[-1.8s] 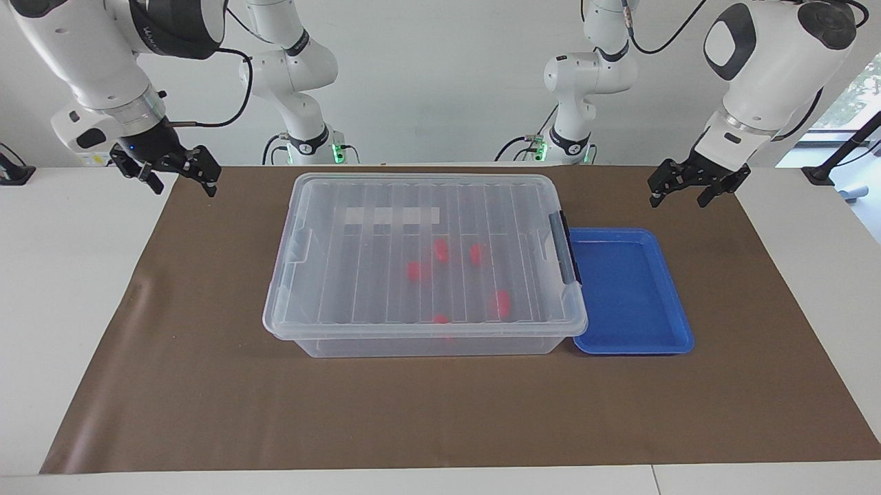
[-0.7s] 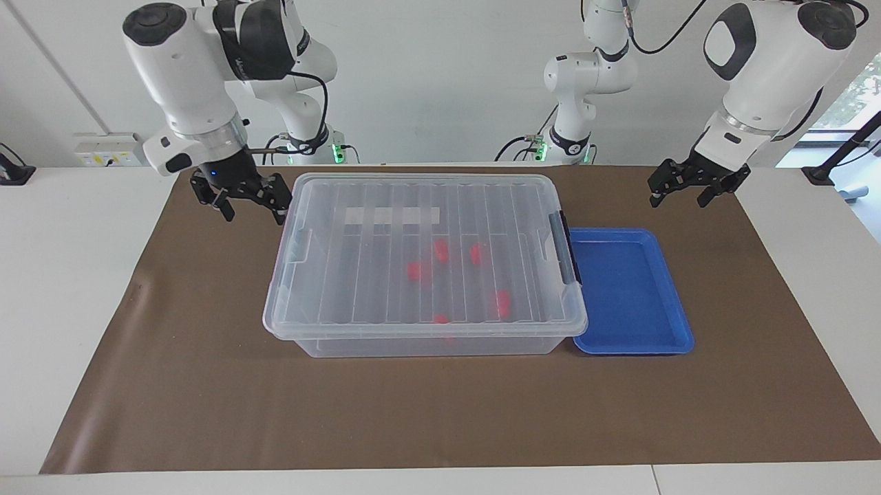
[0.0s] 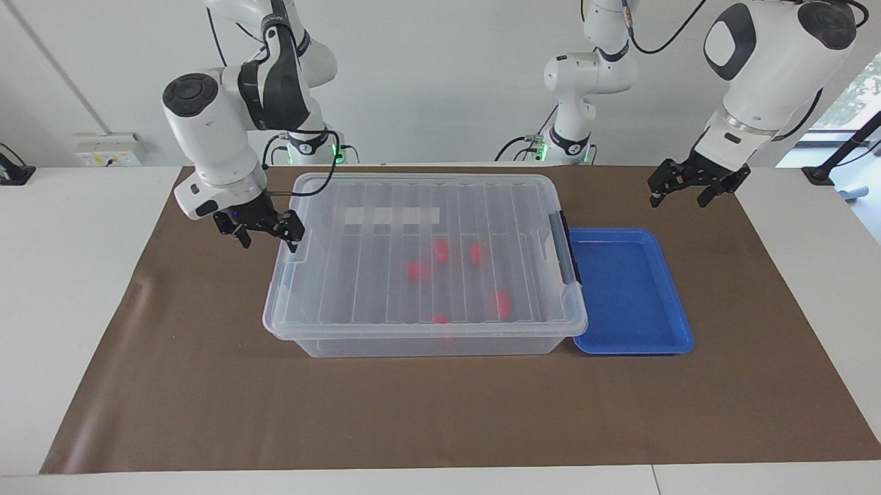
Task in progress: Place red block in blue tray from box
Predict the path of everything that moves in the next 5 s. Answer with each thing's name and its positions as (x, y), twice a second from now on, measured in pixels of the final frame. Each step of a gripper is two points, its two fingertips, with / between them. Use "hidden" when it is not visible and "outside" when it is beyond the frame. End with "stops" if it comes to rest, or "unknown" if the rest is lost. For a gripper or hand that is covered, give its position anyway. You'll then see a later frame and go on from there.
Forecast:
clear plastic box lid: (424, 252) (424, 252) (424, 252) (401, 250) (374, 249) (348, 249) (330, 249) (318, 249) (314, 249) (308, 248) (304, 247)
robot's left gripper: (659, 202)/(703, 201) (659, 202)/(703, 201) (659, 202)/(703, 201) (659, 202)/(703, 201) (659, 202)/(703, 201) (659, 202)/(703, 201) (659, 202)/(703, 201) (659, 202)/(703, 201) (649, 200)/(694, 201) (589, 203)/(636, 206) (518, 228)/(561, 231)
robot's right gripper: (250, 246)/(293, 250) (252, 250)/(295, 254) (250, 254)/(292, 257) (224, 256)/(267, 256) (196, 256)/(240, 255) (172, 254)/(216, 252) (154, 253)/(199, 250) (142, 250)/(187, 247) (138, 250)/(183, 247) (130, 249)/(176, 245) (128, 249)/(174, 245)

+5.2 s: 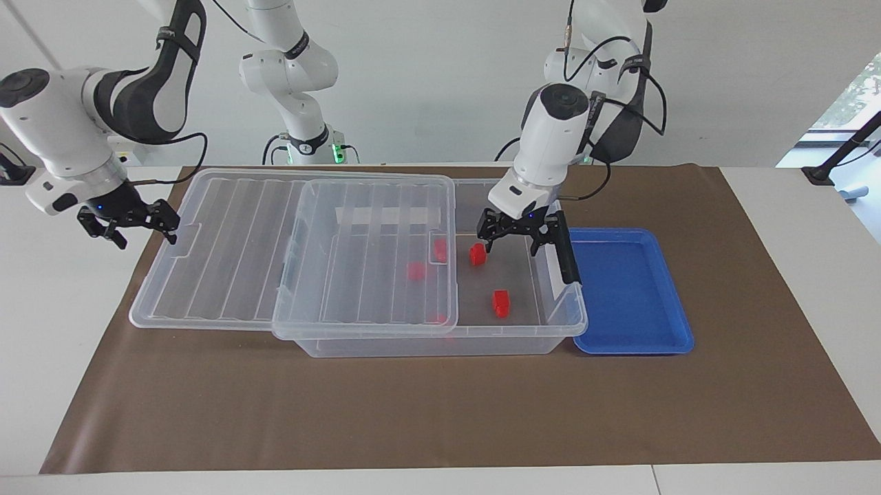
red block: (501, 302) (501, 302) (501, 302) (504, 296) (524, 266) (591, 257) (631, 273) (629, 290) stops
robot's left gripper: (492, 249)/(534, 252) (483, 284)/(521, 286) (487, 300)/(512, 301) (494, 302)/(507, 302) (513, 261)/(528, 260) (582, 250)/(598, 249) (629, 268)/(644, 268) (623, 287)/(637, 287) (617, 289)/(641, 289) (621, 278)/(661, 279) (639, 239)/(684, 240)
robot's right gripper: (124, 246)/(171, 242) (135, 227)/(184, 222) (184, 196)/(232, 194) (185, 196)/(233, 195) (188, 195)/(235, 195) (188, 195)/(236, 195) (163, 210)/(187, 209) (148, 226)/(149, 226) (152, 237)/(152, 237) (157, 240)/(157, 240) (173, 245)/(173, 245)

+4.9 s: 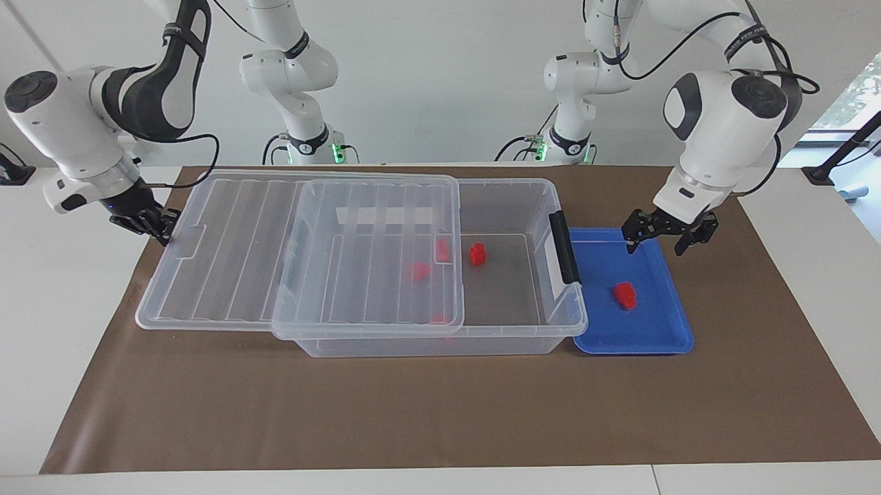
clear plastic box lid: (310, 249) (337, 250) (368, 250) (392, 250) (405, 250) (414, 250) stops
robot's left gripper: (635, 249)/(680, 250) (648, 205)/(695, 206) (655, 193)/(703, 194) stops
robot's right gripper: (168, 243)/(168, 243) (191, 248)/(191, 248) (223, 251)/(223, 251) (247, 251)/(248, 251) (260, 250)/(260, 250) (269, 249)/(269, 249) (269, 249)/(270, 249) (271, 249)/(271, 249) (271, 249)/(271, 249) (269, 244)/(270, 244) (217, 203)/(218, 203)

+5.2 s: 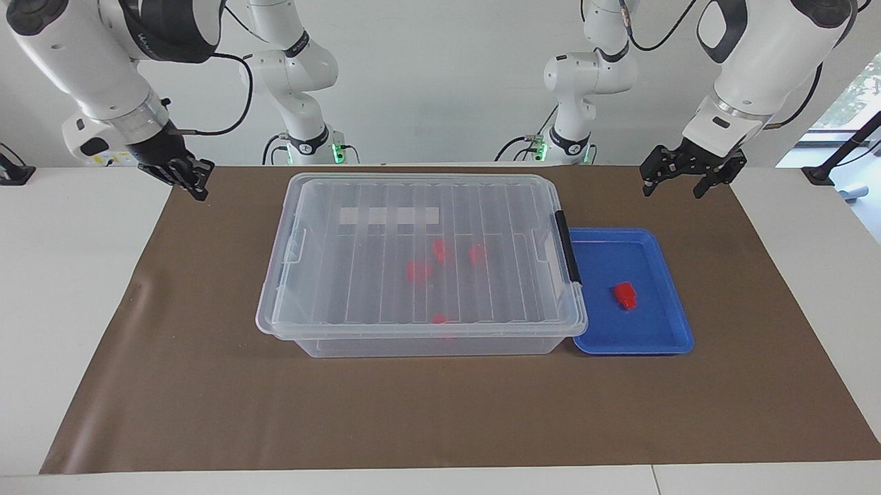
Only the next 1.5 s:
robot's right gripper: (202, 197)/(204, 197) (175, 193)/(212, 196) stops

